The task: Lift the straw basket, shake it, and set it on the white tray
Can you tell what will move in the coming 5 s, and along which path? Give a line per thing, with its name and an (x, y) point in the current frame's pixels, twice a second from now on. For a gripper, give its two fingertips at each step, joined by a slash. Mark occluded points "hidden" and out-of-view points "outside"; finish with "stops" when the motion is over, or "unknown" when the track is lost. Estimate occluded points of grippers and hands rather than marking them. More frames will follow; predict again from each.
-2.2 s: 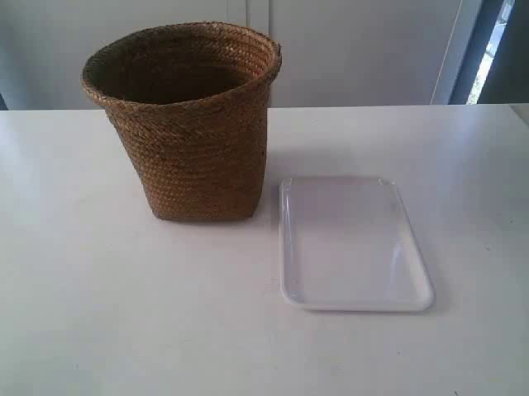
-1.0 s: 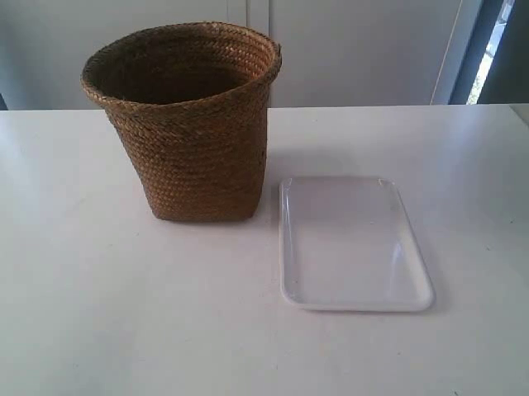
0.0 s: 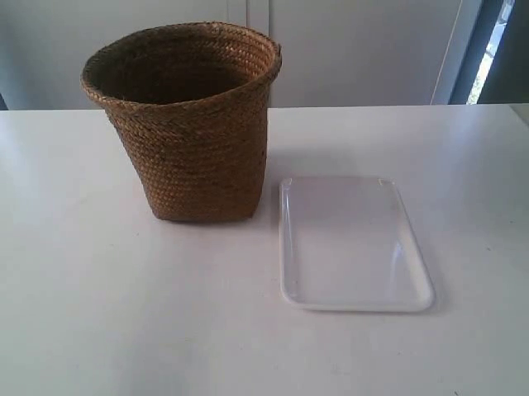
straw basket: (187, 118) (187, 118) (187, 118) (187, 118) (187, 118) (187, 118) (188, 119) (181, 102) (173, 77) (185, 73) (197, 109)
robot's left gripper: outside (26, 1)/outside (63, 15)/(66, 14) (62, 41)/(103, 21) (78, 66)/(116, 47) (88, 78)/(125, 59) (104, 92)/(136, 73) (118, 79)/(127, 73) (91, 13)/(103, 7) (80, 14)/(94, 8) (70, 101)/(86, 98)
robot's right gripper: outside outside (297, 12)/(297, 12) outside/(288, 26) (241, 20)/(291, 44) (240, 59)/(285, 82) (244, 89)/(271, 105) (250, 81)/(268, 90) (241, 51)/(263, 59) (271, 33)/(298, 38) (300, 118)/(329, 115)

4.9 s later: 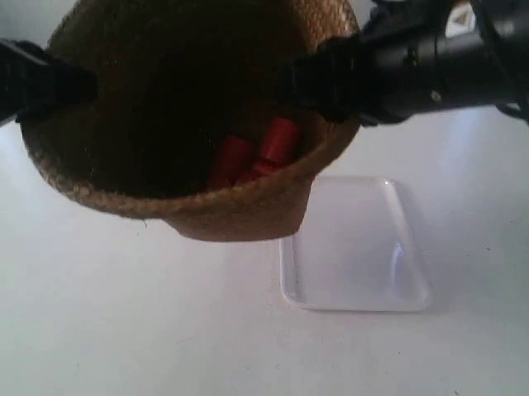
straw basket: (195, 103) (203, 130) (208, 139) (212, 146) (214, 142) (213, 120) (219, 112) (228, 134) (236, 162) (238, 148) (245, 162)
red cylinder blocks: (248, 167) (242, 199) (244, 201) (245, 202) (247, 190) (250, 143) (260, 148) (259, 183) (245, 218) (245, 202) (258, 207)
robot's left gripper: (78, 76)/(93, 73) (44, 128)/(59, 124) (62, 134)/(77, 129) (102, 110)/(117, 111) (108, 116)/(123, 117) (128, 133)/(143, 135) (142, 132)/(158, 136) (167, 130)/(182, 134) (79, 2)/(96, 6) (137, 83)/(154, 88) (96, 11)/(115, 17)
robot's right gripper: (290, 92)/(319, 90) (325, 136)/(353, 133) (307, 163)/(333, 159) (294, 154)/(322, 146) (289, 165)/(316, 155) (290, 169)/(316, 168) (286, 183)/(313, 180) (291, 191)/(317, 188) (326, 65)/(357, 62) (302, 155)/(329, 152) (332, 47)/(364, 46)

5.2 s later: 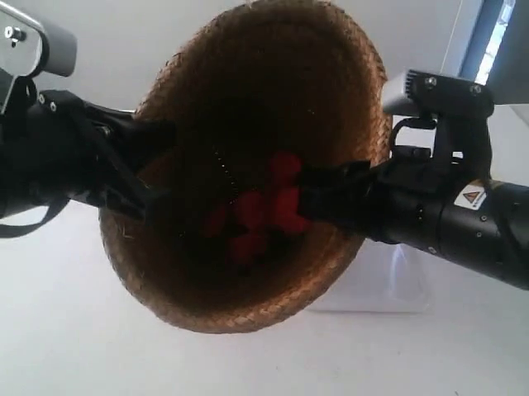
straw basket: (247, 167) (242, 101) (238, 62) (234, 62) (227, 82) (216, 134) (209, 152) (225, 117) (232, 116) (254, 120) (310, 99)
red cylinder blocks: (263, 210) (278, 138) (287, 93) (284, 87) (277, 101) (262, 147) (240, 200) (261, 141) (267, 140) (268, 181) (305, 171)
robot's left gripper: (165, 114)/(181, 120) (148, 89)/(165, 94) (139, 134)/(156, 139) (130, 108)/(147, 112) (135, 102)/(153, 106) outside (116, 77)/(135, 81) outside (103, 73)/(124, 79) (139, 73)/(159, 74) (201, 34)/(217, 33)
robot's right gripper: (304, 177)/(331, 176) (302, 170)/(328, 167) (292, 184)/(318, 180) (279, 173)/(306, 167) (263, 166)/(292, 159) outside (253, 158)/(282, 149) (273, 31)/(309, 27) (282, 139)/(312, 131) (323, 116)/(352, 114) (387, 61)/(417, 52)

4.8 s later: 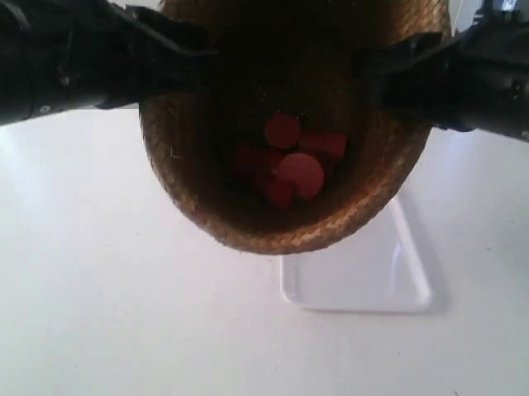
straw basket: (293, 95) (334, 104) (358, 117) (358, 134) (347, 139) (347, 139) (340, 148) (337, 148) (340, 152) (349, 161) (356, 166)
red cylinder blocks: (291, 162) (326, 185) (348, 206) (349, 223) (339, 227) (339, 227) (340, 234) (340, 235) (345, 239) hidden hidden
robot's left gripper: (188, 36)/(205, 34) (241, 101)/(254, 100) (265, 85)/(277, 82) (266, 104)/(278, 100) (258, 106)/(270, 103) (258, 106)/(270, 103) (240, 125)/(252, 121) (244, 129)/(256, 122) (245, 128)/(256, 120) (232, 145)/(271, 118) (228, 142)/(275, 110)
robot's right gripper: (350, 65)/(380, 63) (414, 153)/(442, 146) (428, 150)/(457, 144) (422, 184)/(449, 178) (411, 184)/(438, 178) (411, 184)/(437, 178) (410, 184)/(436, 177) (408, 176)/(434, 170) (403, 164)/(429, 162) (387, 147)/(448, 143) (397, 115)/(461, 106)

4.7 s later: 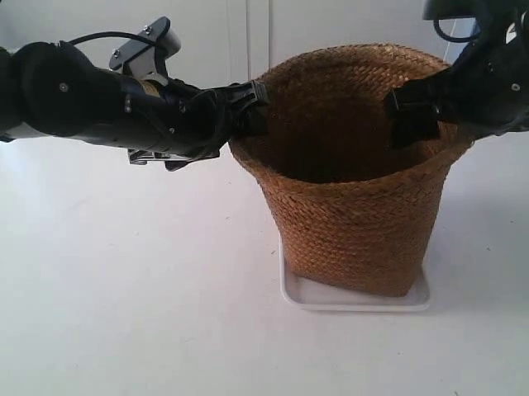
straw basket: (354, 166) (358, 166) (362, 166) (366, 167) stops
robot's left gripper: (228, 147)/(275, 115) (221, 113)/(269, 80) (192, 102)/(244, 82) (192, 92)/(195, 92) (143, 135)/(146, 135) (89, 180)/(93, 181) (68, 197)/(72, 198) outside outside outside outside
robot's right gripper: (390, 145)/(453, 140) (405, 109)/(470, 95) (445, 54)/(515, 41) (520, 6)/(520, 6) outside outside outside stops

